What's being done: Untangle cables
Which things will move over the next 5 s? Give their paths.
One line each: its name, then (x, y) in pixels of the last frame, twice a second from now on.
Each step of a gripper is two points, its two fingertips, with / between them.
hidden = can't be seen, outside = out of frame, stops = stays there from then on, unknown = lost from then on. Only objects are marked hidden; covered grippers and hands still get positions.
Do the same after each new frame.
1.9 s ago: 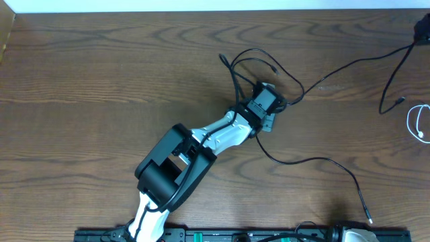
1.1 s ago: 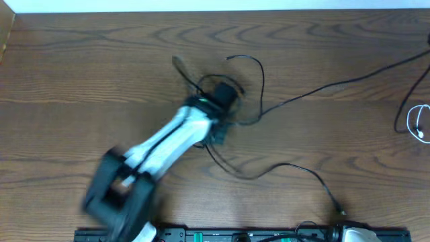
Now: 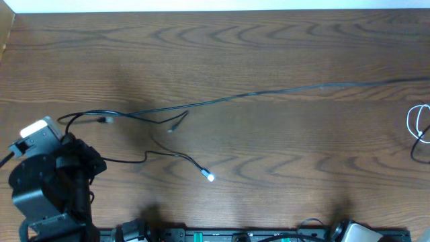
long black cable: (306, 91) (302, 122) (322, 129) (303, 127) (308, 123) (314, 122) (312, 123) (312, 123) (312, 123) (343, 104) (383, 97)
short black USB cable: (118, 145) (128, 145) (148, 141) (156, 141) (159, 140) (151, 139) (146, 138) (146, 138) (146, 138) (158, 124) (161, 122)
robot's left gripper: (69, 135)/(71, 135) (78, 129)/(80, 128) (125, 114)/(126, 114) (146, 111)/(147, 112) (143, 110)/(145, 110) (120, 105)/(121, 105) stops
robot's right gripper: outside outside (380, 78)/(381, 79) (288, 93)/(310, 81) (237, 129)/(243, 100) (198, 131)/(199, 97) (189, 147)/(191, 114) (172, 147)/(175, 120) (172, 133)/(172, 133) (237, 88)/(237, 88) (424, 62)/(424, 62)

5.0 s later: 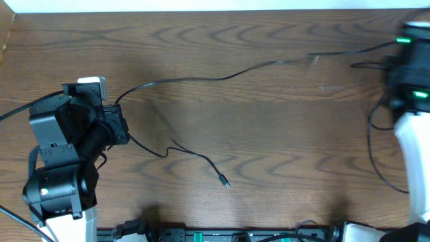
long black cable: (383, 97) (389, 106) (394, 114) (396, 118) (396, 118) (396, 118) hidden hidden (422, 129) (417, 131) (414, 133)
short black USB cable: (161, 122) (163, 125) (164, 127) (165, 128) (165, 128) (165, 128) (165, 128) (165, 128) (165, 128) (165, 128) (174, 127)
robot's left gripper: (117, 106)/(118, 106) (119, 112)/(120, 112) (121, 119)/(122, 119) (122, 120)/(123, 120) (122, 121)/(123, 121) (122, 121)/(123, 121) (122, 121)/(124, 121) (122, 121)/(124, 121) (122, 121)/(124, 121) (122, 121)/(124, 121) (141, 125)/(142, 125)
robot's right gripper: (424, 62)/(424, 62) outside outside (390, 91)/(412, 111) (387, 96)/(413, 109) (375, 104)/(397, 115) (393, 95)/(393, 95) outside outside (426, 53)/outside (322, 65)/(348, 62)

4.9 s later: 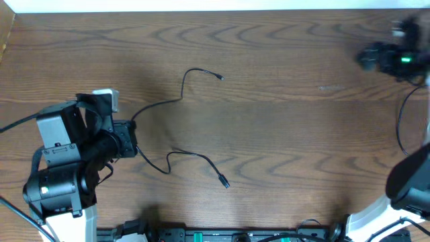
short black USB cable: (169, 129) (193, 120) (210, 122) (208, 120) (206, 118) (205, 118) (205, 118) (205, 118) (205, 117) (225, 99) (263, 74)
robot's left gripper: (134, 124)/(136, 124) (183, 98)/(184, 98) (177, 92)/(203, 98) (114, 105)/(152, 100) (89, 144)/(128, 130) (92, 149)/(131, 134) (87, 149)/(125, 131) (88, 150)/(125, 133) (88, 152)/(126, 135) (89, 153)/(126, 136) (89, 155)/(127, 138)
robot's right gripper: (346, 59)/(374, 63) (260, 96)/(276, 76) (235, 131)/(246, 102) (225, 112)/(236, 80) (207, 125)/(211, 94) (190, 170)/(186, 139) (179, 168)/(177, 139) (176, 155)/(176, 148) (176, 150)/(176, 150) (196, 115)/(196, 115) (240, 90)/(240, 90)

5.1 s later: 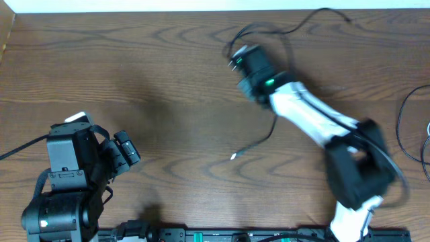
short black USB cable: (272, 71) (415, 77) (415, 168) (407, 199) (407, 208) stops
robot's left gripper: (89, 156)/(127, 138) (89, 158)/(127, 141) (90, 158)/(128, 141) (90, 158)/(128, 141) (91, 162)/(130, 146) (91, 165)/(131, 150) stops
robot's right gripper: (256, 74)/(256, 74) outside outside outside (385, 98)/(412, 124) (345, 110)/(363, 122) (356, 120)/(396, 120) (379, 139)/(427, 152) (350, 186)/(410, 180) (316, 232)/(366, 211) (320, 241)/(374, 219)

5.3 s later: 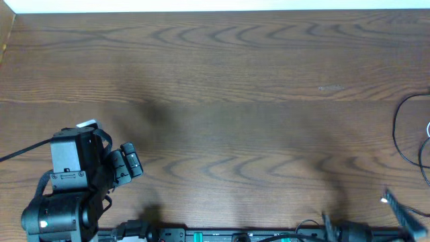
robot's left gripper: (92, 165)/(131, 152) (92, 164)/(131, 150) (92, 163)/(131, 150) (92, 164)/(131, 150) (92, 164)/(131, 150) (92, 164)/(131, 151) (88, 170)/(129, 156) (89, 157)/(128, 146) (86, 206)/(128, 196) (96, 206)/(134, 197) (121, 142)/(158, 143)
robot's right gripper: (325, 207)/(381, 185) (327, 146)/(375, 129) (321, 135)/(359, 128) (320, 140)/(354, 138) (322, 139)/(354, 141) (322, 139)/(354, 141) (312, 141)/(343, 138) stops

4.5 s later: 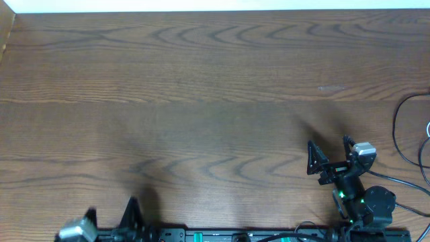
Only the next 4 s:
robot's left gripper: (96, 206)/(134, 197) (121, 142)/(158, 143) (131, 137)/(166, 140) (129, 136)/(164, 140) (125, 137)/(161, 139) stops

